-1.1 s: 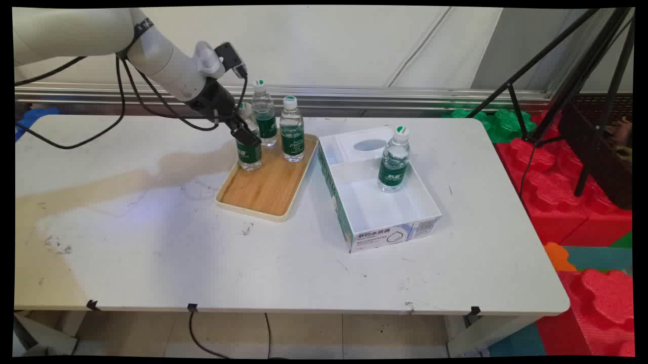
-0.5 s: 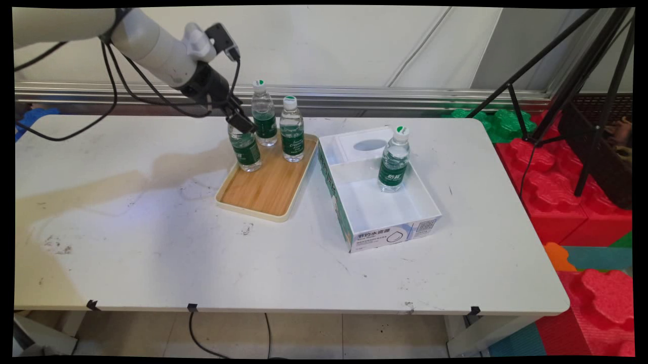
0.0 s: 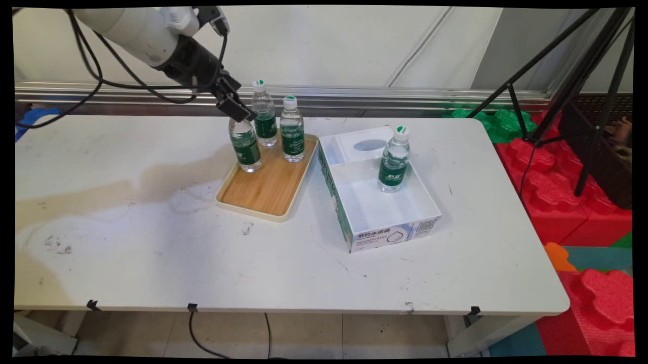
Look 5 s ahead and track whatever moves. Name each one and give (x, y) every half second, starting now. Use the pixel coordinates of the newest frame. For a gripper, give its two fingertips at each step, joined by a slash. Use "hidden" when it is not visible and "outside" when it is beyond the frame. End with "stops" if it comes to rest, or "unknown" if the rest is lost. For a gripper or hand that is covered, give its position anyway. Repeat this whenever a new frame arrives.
water bottle with green label: (394, 161) (394, 161) (394, 161) (394, 161) (394, 161) (394, 161) (391, 157) (381, 142) (370, 128) (345, 117) (292, 116)
robot gripper: (244, 119)/(253, 115) (257, 134)/(266, 131) (292, 147)/(301, 142) (342, 154)/(340, 139) (382, 161)/(376, 144) (403, 167)/(397, 148) (408, 166)/(402, 146) (396, 149)/(391, 131) (384, 133)/(379, 116) (357, 121)/(354, 107) (301, 120)/(306, 111)

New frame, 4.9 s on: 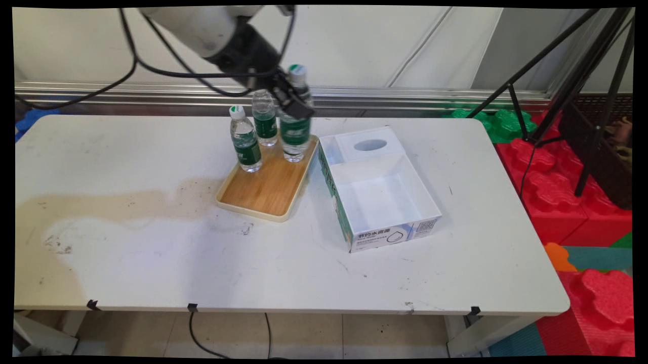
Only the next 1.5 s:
water bottle with green label: (296, 114) (270, 131) (265, 147) (275, 159)
robot gripper: (305, 117)/(310, 108) (277, 135)/(284, 129) (270, 153)/(279, 147) (280, 165)/(288, 158)

